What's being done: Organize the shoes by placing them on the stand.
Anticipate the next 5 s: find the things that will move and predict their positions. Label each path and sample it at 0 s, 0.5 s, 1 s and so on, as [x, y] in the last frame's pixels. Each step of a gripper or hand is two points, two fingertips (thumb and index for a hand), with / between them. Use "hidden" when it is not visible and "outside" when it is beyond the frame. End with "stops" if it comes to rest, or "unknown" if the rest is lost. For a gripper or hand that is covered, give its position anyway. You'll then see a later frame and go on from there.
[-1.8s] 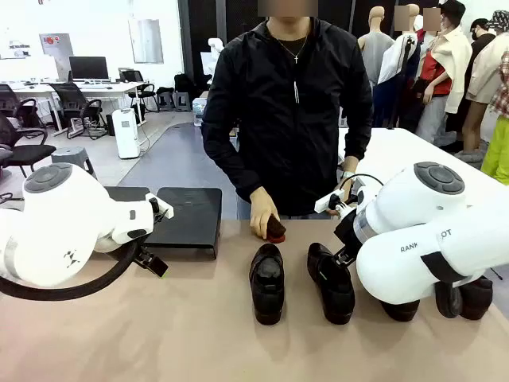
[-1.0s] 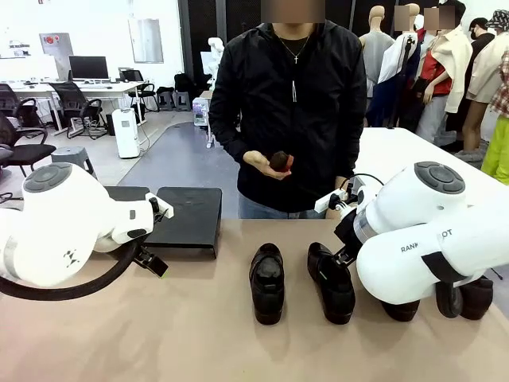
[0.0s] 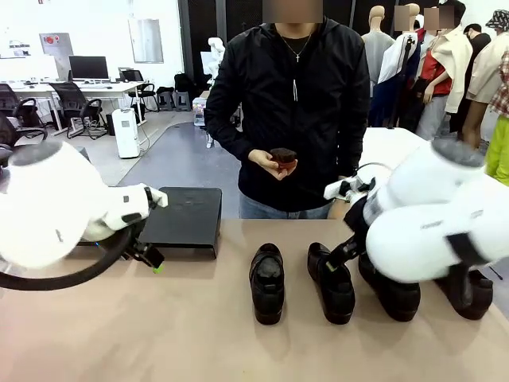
red wooden shoe brush: [284, 159] [285, 160] [288, 160] [279, 159] [256, 162] [247, 163] [250, 159] [252, 154] [257, 148] [268, 153] [272, 151]
black leather shoe with shiny insole: [267, 283] [267, 283] [267, 283] [267, 283] [267, 283] [270, 250] [272, 202] [272, 189] [273, 186] [274, 180] [277, 177]
hand on the left: [278, 166]/[293, 168] [279, 166]/[295, 169] [281, 166]/[296, 169] [271, 164]/[285, 169] [248, 167]/[258, 173] [239, 168]/[249, 174] [241, 164]/[253, 170] [242, 158]/[254, 165] [251, 145]/[261, 159] [275, 144]/[275, 152] [280, 143]/[280, 150]
hand on the right: [328, 218]/[332, 228] [327, 220]/[332, 230] [327, 220]/[332, 230] [307, 212]/[306, 224] [282, 248]/[286, 271] [279, 240]/[286, 269] [283, 188]/[288, 215] [283, 176]/[287, 204] [285, 171]/[288, 199] [286, 167]/[289, 195] [289, 165]/[291, 193]
robot's left gripper: [158, 268]/[131, 255] [101, 251]/[86, 242] [44, 263]/[34, 250] [56, 264]/[45, 251] stops
robot's right gripper: [361, 250]/[332, 264] [452, 211]/[419, 217] outside/[475, 213] [502, 215]/[465, 217] [502, 215]/[465, 217] [491, 232]/[450, 240] [482, 260]/[439, 268] [472, 271]/[432, 280] [446, 293]/[409, 296] [438, 278]/[402, 274] [428, 279]/[393, 274]

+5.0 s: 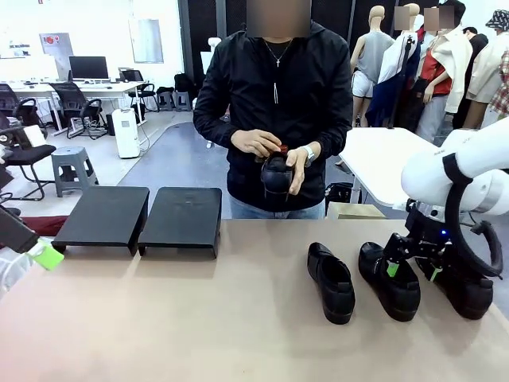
red wooden shoe brush: [272, 151] [273, 150] [266, 145] [258, 139] [256, 136] [255, 132] [258, 136] [258, 141] [257, 145] [261, 143] [262, 142]
black leather shoe with shiny insole: [277, 177] [277, 174] [275, 175] [272, 175] [270, 174] [268, 174] [269, 211] [271, 252] [273, 283] stops
black leather shoe: [390, 281] [390, 281] [391, 278] [392, 274] [432, 258] [454, 258] [406, 246] hidden hidden [461, 236] [301, 232]
hand on the left: [280, 143]/[280, 150] [282, 140]/[279, 148] [267, 139]/[271, 147] [252, 139]/[263, 146] [249, 137]/[262, 144] [250, 134]/[262, 141] [251, 138]/[264, 145] [250, 142]/[262, 150] [249, 146]/[261, 154] [254, 146]/[267, 152] [256, 146]/[269, 150]
hand on the right: [289, 165]/[291, 193] [289, 163]/[291, 192] [287, 162]/[290, 191] [285, 162]/[288, 190] [283, 160]/[286, 189] [281, 161]/[282, 190] [282, 200]/[285, 230] [285, 244]/[290, 273] [286, 278]/[294, 303] [284, 194]/[274, 210] outside
robot's right gripper: [428, 279]/[393, 274] [424, 288]/[394, 282] [415, 289]/[402, 287] [410, 286]/[409, 286] [454, 262]/[452, 261] [495, 269]/[492, 268] [444, 262]/[441, 261] outside outside [496, 251]/[493, 249] [324, 243]/[322, 243]

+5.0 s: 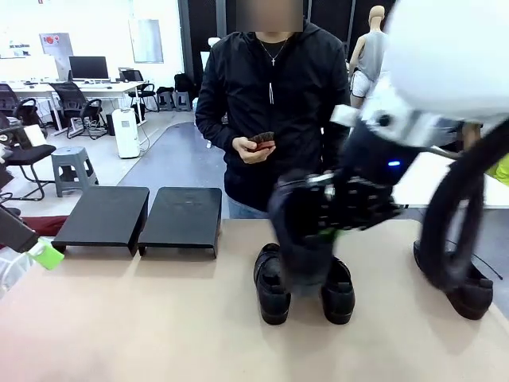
black leather shoe: [332, 283] [332, 283] [332, 283] [332, 283] [332, 283] [332, 283] [332, 247] hidden [291, 174] [290, 170] [296, 169]
black leather shoe: [301, 232] [260, 266] [224, 297] [214, 312] [219, 320] stops
hand on the left: [256, 146]/[269, 150] [257, 145]/[269, 150] [259, 145]/[270, 151] [263, 146]/[275, 152] outside [269, 147]/[280, 154] outside outside [251, 144]/[263, 150] [250, 142]/[263, 147] [266, 139]/[276, 145]
hand on the right: outside outside outside [322, 219]/[327, 228] [340, 240]/[348, 263] [349, 272]/[359, 303] [348, 248]/[354, 273] outside [305, 163]/[309, 185] [302, 157]/[304, 182] [308, 155]/[309, 181]
robot's right gripper: [324, 243]/[322, 243] [251, 290]/[249, 290] [240, 307]/[238, 307] [230, 315]/[224, 314] [236, 305]/[209, 298] [270, 278]/[228, 272] [264, 279]/[219, 278] [224, 298]/[174, 301] [246, 283]/[196, 283] [418, 246]/[374, 229] outside/[485, 241]

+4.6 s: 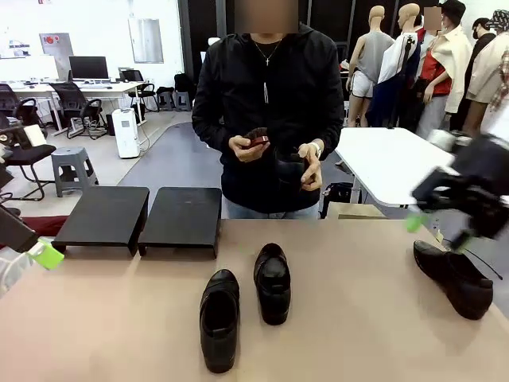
red wooden shoe brush: [256, 138] [272, 139] [287, 140] [303, 142] [297, 141] stops
black leather shoe: [289, 169] [298, 169] [306, 169] [314, 169] [309, 168] [307, 167] [305, 166] [305, 166] [304, 165] [305, 163] [308, 164]
hand on the left: [250, 142]/[263, 146] [270, 138]/[279, 144] [291, 135]/[294, 142] [311, 131]/[309, 140] [304, 131]/[305, 139] stops
hand on the right: [301, 155]/[302, 181] [310, 155]/[311, 181] [319, 155]/[320, 181] [328, 154]/[328, 181] [322, 153]/[324, 179] [319, 152]/[322, 179] [317, 151]/[320, 178] [317, 151]/[320, 177] [317, 150]/[320, 177] [318, 149]/[322, 177] [321, 149]/[325, 177]
robot's left gripper: [55, 262]/[45, 250] [55, 262]/[45, 250] [55, 262]/[45, 250] [55, 262]/[45, 250] [75, 269]/[64, 255] [274, 270]/[230, 275] [278, 271]/[233, 276] [260, 278]/[218, 284] [262, 304]/[222, 310] [261, 309]/[229, 314] [250, 314]/[237, 316]
robot's right gripper: [451, 250]/[409, 229] outside/[487, 245] stops

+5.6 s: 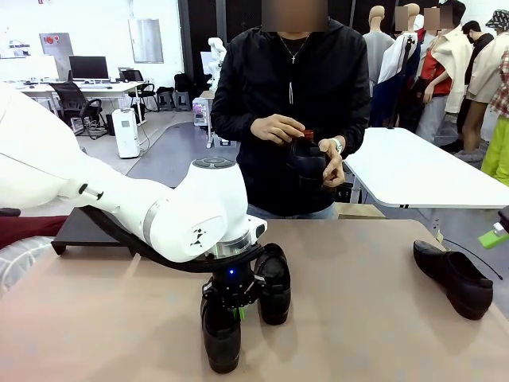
red wooden shoe brush: [297, 138] [296, 135] [295, 135] [295, 134] [295, 134] [295, 134] [293, 134] [292, 133] [290, 133] [286, 132] [284, 132]
black leather shoe: [308, 163] [305, 161] [304, 160] [305, 160] [306, 159] [305, 158] [304, 158] [304, 158] [304, 157] [300, 157] [298, 157]
black leather shoe: [221, 321] [184, 299] [135, 287] [133, 265] [144, 203] [161, 196] [163, 205] [165, 210] stops
hand on the left: [304, 128]/[304, 135] [302, 126]/[302, 134] [301, 125]/[301, 133] [302, 125]/[302, 133] [302, 124]/[303, 132] [302, 124]/[302, 131] [301, 124]/[300, 131] [299, 123]/[299, 130] [297, 122]/[297, 130] [292, 122]/[292, 130] [290, 122]/[291, 130]
hand on the right: [321, 149]/[324, 177] [319, 148]/[321, 175] [318, 147]/[320, 173] [319, 145]/[321, 172] [320, 145]/[323, 170] [319, 144]/[322, 169] [319, 144]/[322, 169] [319, 144]/[322, 169] [320, 143]/[323, 169] [315, 142]/[319, 168] [314, 141]/[318, 166]
robot's left gripper: [241, 315]/[239, 316] [197, 298]/[195, 298] [148, 282]/[146, 282] [141, 267]/[139, 266] [164, 186]/[162, 186] [171, 193]/[169, 193] [175, 207]/[172, 207] [184, 185]/[168, 184] [185, 202]/[147, 196] [124, 262]/[96, 257] [81, 250]/[58, 251]

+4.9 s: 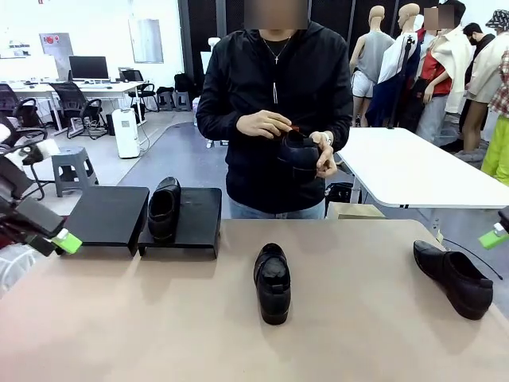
red wooden shoe brush: [284, 132] [285, 131] [285, 132] [288, 131] [289, 131] [289, 132] [289, 132] [280, 127] [263, 117] stops
hand on the left: [290, 123]/[291, 130] [291, 122]/[290, 130] [293, 123]/[293, 130] [294, 121]/[295, 128] [295, 121]/[295, 128] [296, 122]/[296, 129] [295, 123]/[295, 130] [282, 119]/[286, 127] [256, 113]/[267, 122] stops
robot's left gripper: [75, 248]/[53, 250] [89, 252]/[65, 252] stops
robot's right gripper: outside/[485, 245] outside/[485, 245] outside/[485, 245] [499, 274]/[464, 250] [448, 251]/[406, 247] [455, 255]/[412, 252] [462, 264]/[423, 262] [456, 268]/[418, 265] [453, 271]/[422, 268] [444, 277]/[432, 277] [442, 274]/[439, 274]

